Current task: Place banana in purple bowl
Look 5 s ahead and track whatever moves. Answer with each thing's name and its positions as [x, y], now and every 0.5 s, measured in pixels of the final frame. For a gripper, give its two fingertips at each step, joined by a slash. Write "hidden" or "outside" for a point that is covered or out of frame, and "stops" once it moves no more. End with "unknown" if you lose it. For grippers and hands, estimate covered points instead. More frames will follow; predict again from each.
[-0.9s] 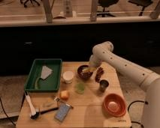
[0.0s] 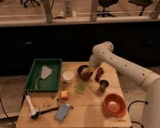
robot's right gripper: [91, 71]/[90, 69] [90, 70]/[90, 69] [89, 70]/[88, 69] [87, 70]/[87, 69] [86, 70]/[86, 70] [88, 74]/[84, 67] [90, 76]/[83, 64] stops

